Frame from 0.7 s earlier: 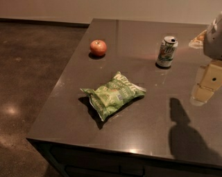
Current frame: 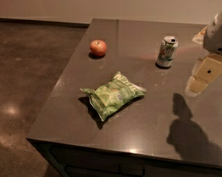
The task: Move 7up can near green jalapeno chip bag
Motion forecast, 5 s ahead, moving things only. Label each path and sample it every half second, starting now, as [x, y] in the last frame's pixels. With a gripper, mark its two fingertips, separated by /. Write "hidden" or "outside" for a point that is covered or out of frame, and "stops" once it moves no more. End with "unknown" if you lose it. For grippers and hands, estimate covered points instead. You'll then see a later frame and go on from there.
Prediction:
7up soda can: [167, 52] [167, 52] [167, 52] [167, 52] [167, 52] [167, 52] [167, 52] [165, 52] [159, 54] [152, 57] [146, 60]
robot gripper: [190, 93]/[194, 40] [182, 80]/[195, 36] [175, 66]/[196, 33] [171, 60]/[193, 34] [168, 57]/[189, 36] [160, 56]/[181, 38] [159, 54]/[173, 41] [159, 54]/[167, 44] [153, 55]/[160, 46] [146, 58]/[154, 49] [141, 63]/[149, 52]

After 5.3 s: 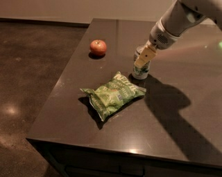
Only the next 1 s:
robot gripper: [137, 65]/[145, 54] [136, 66]/[146, 53] [134, 70]/[148, 49]

